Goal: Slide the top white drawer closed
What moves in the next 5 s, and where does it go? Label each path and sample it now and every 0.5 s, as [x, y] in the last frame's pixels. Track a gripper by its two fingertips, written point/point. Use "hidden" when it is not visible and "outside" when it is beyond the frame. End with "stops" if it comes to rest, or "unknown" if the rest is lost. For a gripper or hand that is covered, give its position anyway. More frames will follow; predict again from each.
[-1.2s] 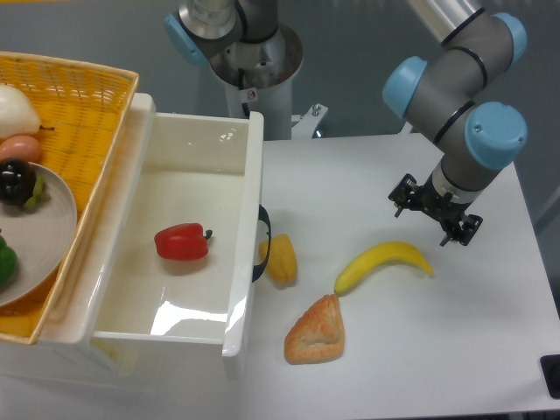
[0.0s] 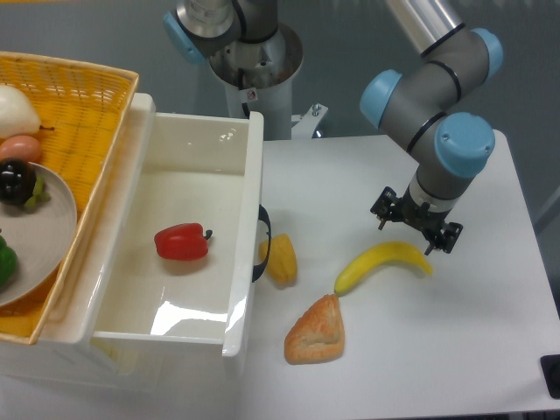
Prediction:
top white drawer: [186, 232] [186, 232] [186, 232] [186, 232] [186, 232] [186, 232] [186, 232] [186, 232] [177, 231] [166, 230] [154, 230]
red bell pepper: [182, 242] [182, 242] [182, 242] [182, 242] [182, 242] [182, 242] [182, 242] [182, 242] [173, 242] [163, 240] [153, 239]
gripper: [423, 250]/[381, 227] [419, 252]/[375, 237] [388, 254]/[374, 252] [355, 250]/[352, 249] [320, 242]/[317, 241] [292, 239]/[288, 238] [278, 243]/[274, 242] [273, 241]/[269, 239] [263, 237]/[259, 236] [254, 237]/[249, 235] [244, 236]/[240, 234]

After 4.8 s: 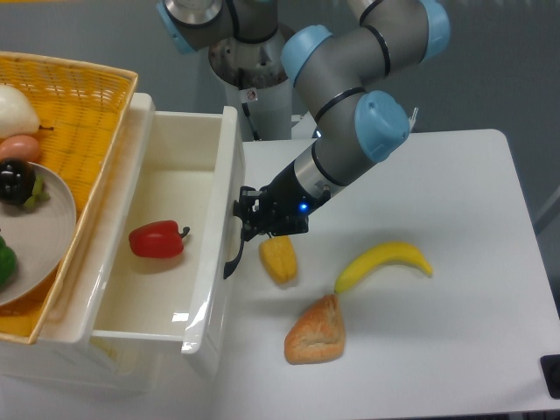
top white drawer: [158, 230] [145, 230] [134, 230] [123, 230] [110, 230] [96, 229] [84, 229] [74, 230] [69, 231] stops
red bell pepper: [157, 240] [146, 239] [135, 239] [124, 239] hidden hidden hidden hidden hidden hidden hidden
white drawer cabinet: [77, 254] [77, 254] [77, 254] [77, 254] [77, 254] [77, 254] [76, 254] [69, 256] stops
yellow wicker basket: [51, 175] [51, 175] [51, 175] [51, 175] [51, 175] [51, 175] [49, 175] [43, 176] stops
grey plate: [24, 234] [24, 234] [24, 234] [24, 234] [24, 234] [24, 234] [22, 234] [15, 233] [11, 233] stops
pinkish egg: [19, 150] [19, 150] [19, 150] [19, 150] [19, 150] [19, 150] [18, 150] [12, 150] stops
black round fruit: [15, 181] [15, 181] [15, 181] [15, 181] [15, 181] [15, 181] [13, 181] [7, 182] stops
green grapes: [34, 192] [34, 192] [34, 192] [34, 192] [34, 192] [34, 192] [32, 193] [24, 193] [19, 194] stops
gripper: [248, 236]/[243, 234] [236, 236]/[231, 234] [224, 237]/[219, 235] [216, 236]/[211, 234] [204, 233]/[199, 231] [187, 232]/[180, 229] [178, 231]/[171, 228] [169, 235]/[161, 231] [183, 245]/[163, 235] [278, 246]/[230, 232] [397, 229]/[347, 211]

